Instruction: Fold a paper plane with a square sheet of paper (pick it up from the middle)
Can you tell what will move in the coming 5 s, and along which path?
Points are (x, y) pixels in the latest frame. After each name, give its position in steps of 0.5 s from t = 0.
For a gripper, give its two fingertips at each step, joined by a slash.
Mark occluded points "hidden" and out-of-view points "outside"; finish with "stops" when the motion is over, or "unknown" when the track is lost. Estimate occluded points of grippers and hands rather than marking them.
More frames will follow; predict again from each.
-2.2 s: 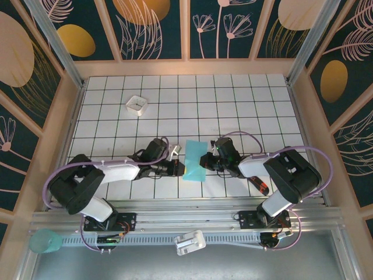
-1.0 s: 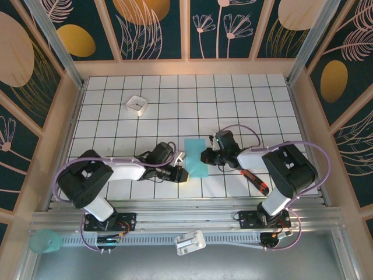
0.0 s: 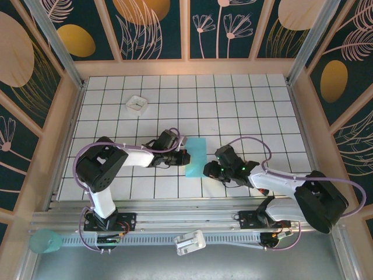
robot's left gripper: (189, 160)/(190, 160) (190, 161)/(190, 161) (190, 161)/(190, 161) (190, 161)/(190, 161) (190, 161)/(190, 161) (190, 161)/(190, 161) (190, 161)/(190, 161) (190, 161)/(190, 161) (185, 141)/(193, 140) (164, 134)/(172, 131) (171, 141)/(176, 138)
robot's right gripper: (205, 171)/(211, 173) (204, 172)/(210, 175) (203, 171)/(207, 173) (200, 170)/(205, 172) (198, 164)/(204, 166) (198, 162)/(204, 164) (199, 167)/(202, 168) (203, 167)/(203, 168) (211, 153)/(211, 153) (204, 165)/(204, 165) (190, 174)/(190, 174)

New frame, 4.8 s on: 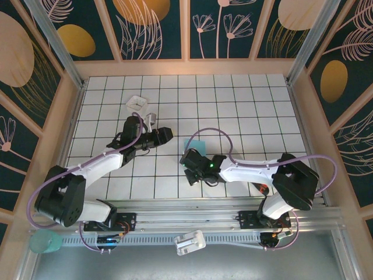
robot's left gripper: (166, 136)/(173, 133) (181, 144)/(185, 142) (189, 147)/(192, 146) stops
robot's right gripper: (192, 173)/(192, 173) (188, 175)/(189, 175) (188, 175)/(189, 174) (188, 176)/(191, 174) (188, 174)/(192, 172) (189, 174)/(192, 173) (192, 167)/(193, 167) (196, 165)/(196, 165) (197, 165)/(198, 165) (198, 163)/(198, 163) (198, 162)/(200, 162)

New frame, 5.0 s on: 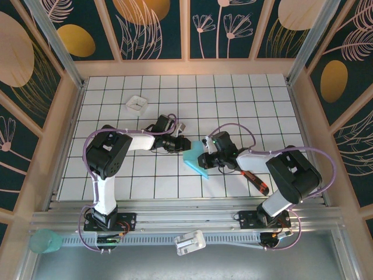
robot's left gripper: (189, 149)/(191, 148) (189, 149)/(191, 148) (189, 149)/(191, 148) (189, 149)/(191, 148) (189, 149)/(191, 148) (189, 149)/(191, 148) (189, 149)/(191, 148) (189, 149)/(191, 148) (189, 149)/(191, 148) (189, 148)/(193, 147) (189, 140)/(194, 139)

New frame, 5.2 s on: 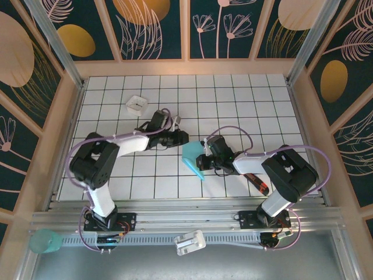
robot's left gripper: (186, 141)/(189, 140) (187, 165)/(187, 165) (192, 169)/(192, 169) (193, 171)/(193, 170) (196, 171)/(197, 171) (197, 172)/(198, 172) (197, 174)/(197, 174) (198, 176)/(198, 175) (200, 176)/(200, 176) (202, 179)/(202, 179) (198, 174)/(199, 174)

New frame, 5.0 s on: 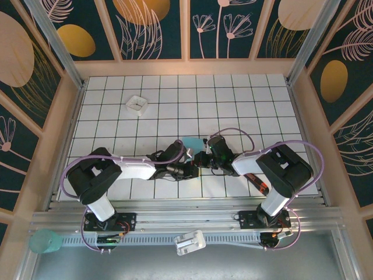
robot's left gripper: (198, 174)/(199, 174) (195, 171)/(195, 171) (196, 173)/(196, 173) (199, 177)/(199, 177) (196, 171)/(196, 171) (188, 159)/(188, 159) (189, 158)/(189, 158) (186, 160)/(187, 160) (186, 156)/(187, 156) (182, 157)/(183, 157) (186, 154)/(187, 154)

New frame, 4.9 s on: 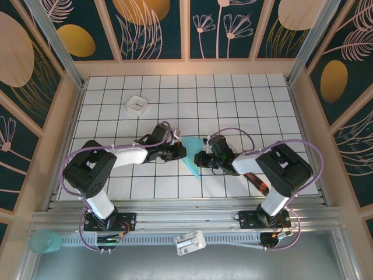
robot's right gripper: (195, 160)/(195, 160) (195, 160)/(195, 160) (195, 160)/(195, 160) (194, 160)/(196, 160) (203, 159)/(205, 159) (189, 166)/(189, 166) (188, 168)/(188, 168) (190, 170)/(190, 170) (193, 174)/(193, 174) (197, 180)/(197, 180) (194, 171)/(194, 171)

